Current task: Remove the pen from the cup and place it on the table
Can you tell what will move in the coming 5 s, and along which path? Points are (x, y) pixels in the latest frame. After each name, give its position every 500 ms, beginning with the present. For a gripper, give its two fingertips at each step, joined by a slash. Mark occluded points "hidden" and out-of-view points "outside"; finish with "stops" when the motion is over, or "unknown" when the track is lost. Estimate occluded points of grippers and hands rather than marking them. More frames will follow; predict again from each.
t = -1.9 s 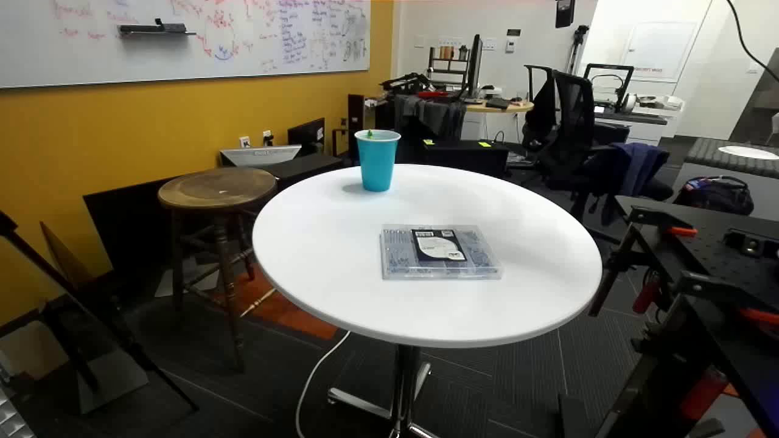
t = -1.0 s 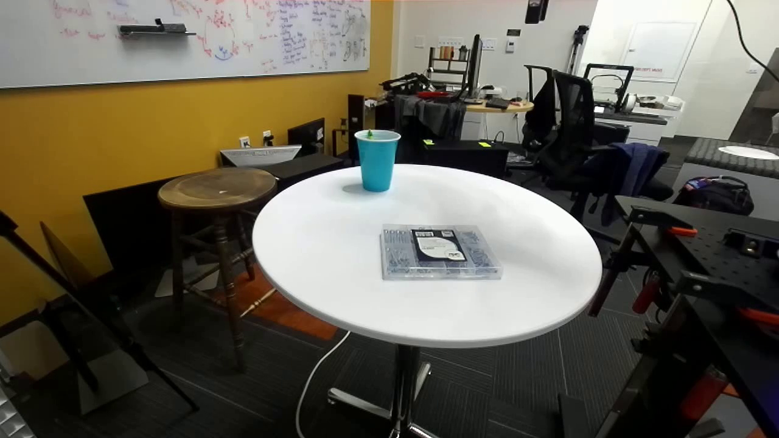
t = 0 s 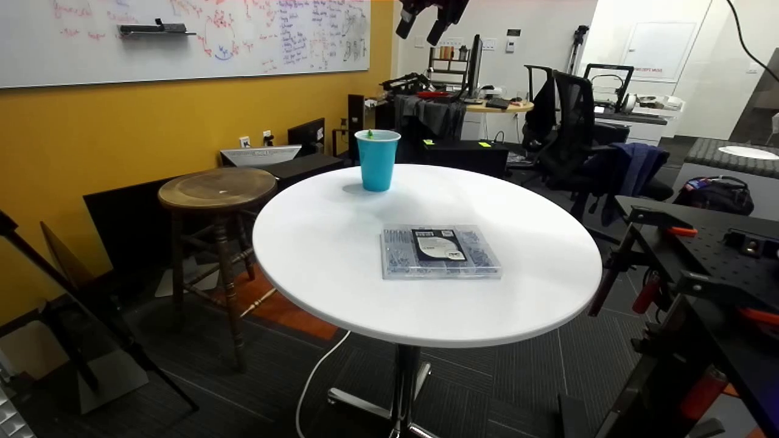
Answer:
gripper: (429, 43)/(402, 36) (414, 68)/(383, 66) (396, 93)/(365, 95) (392, 108)/(361, 112) (385, 113)/(367, 115) (384, 121)/(369, 124) (382, 131)/(368, 134) (379, 134)/(365, 137) (379, 138)/(366, 141) stops

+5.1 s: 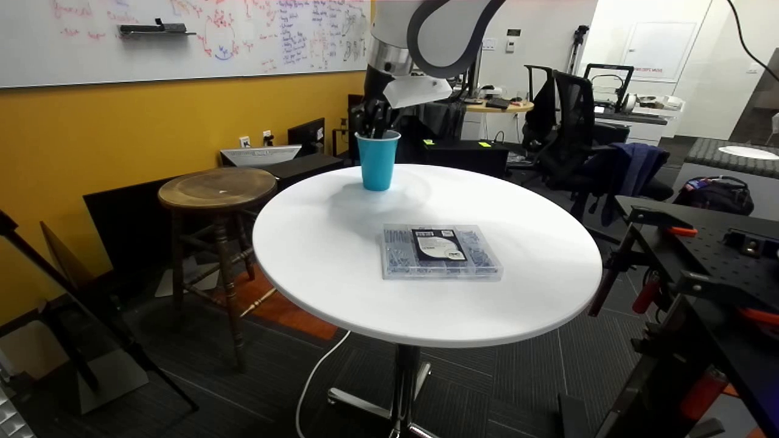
green pen: hidden hidden hidden hidden (373, 126) (383, 96) (413, 95) (436, 114) (459, 140) (466, 163) (460, 179)
gripper: (376, 144)/(365, 147) (369, 148)/(365, 149) (367, 146)/(363, 148) (365, 129)/(361, 131) (365, 104)/(361, 105) (378, 68)/(374, 69) (413, 64)/(409, 64) (439, 93)/(434, 92) (461, 122)/(457, 121) (467, 152)/(463, 152) (461, 163)/(457, 163)

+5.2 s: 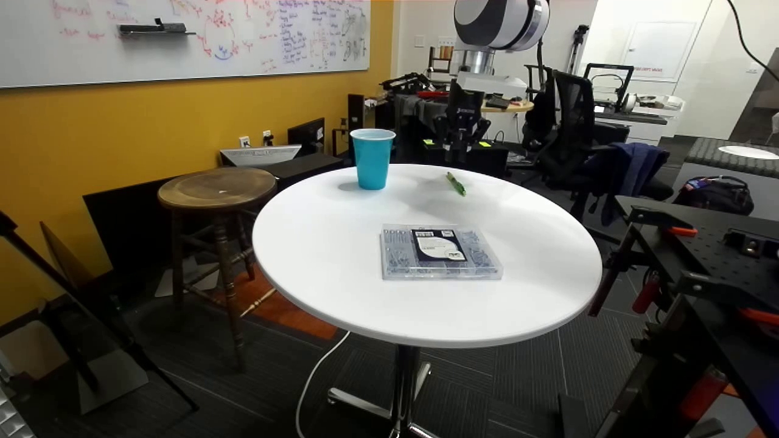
blue plastic cup: (372, 158) (372, 158) (372, 158) (372, 158) (372, 158) (372, 158) (372, 158) (371, 156) (370, 151) (365, 136) (355, 120)
gripper: (462, 162)/(450, 162) (463, 144)/(434, 143) (447, 109)/(416, 106) (427, 104)/(395, 100) (416, 113)/(384, 111) (408, 127)/(377, 127) (406, 137)/(375, 138) (397, 142)/(381, 144) (386, 140)/(384, 140) (379, 122)/(378, 122) (367, 102)/(366, 102)

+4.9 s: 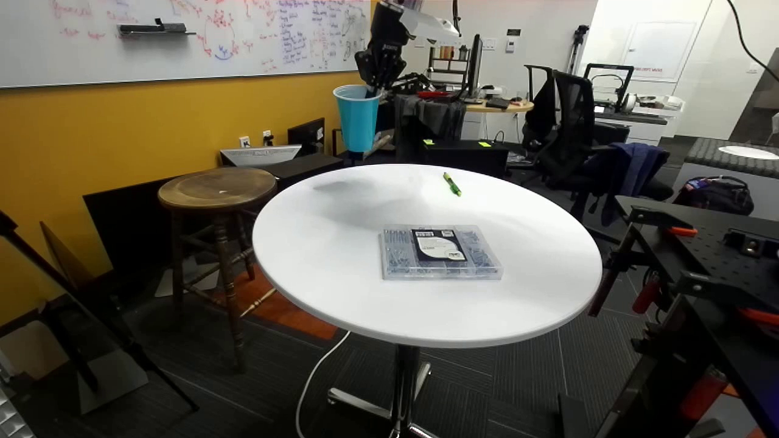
blue plastic cup: (358, 117) (345, 127) (348, 154) (363, 166) (359, 174) (345, 184) (331, 190) (326, 197) stops
gripper: (371, 103)/(370, 103) (356, 110)/(355, 110) (355, 135)/(354, 135) (371, 146)/(370, 146) (371, 152)/(370, 152) (352, 164)/(351, 164) (335, 167)/(335, 168) (333, 164)/(327, 171) (336, 152)/(324, 164) (331, 140)/(318, 149) (335, 118)/(321, 124)

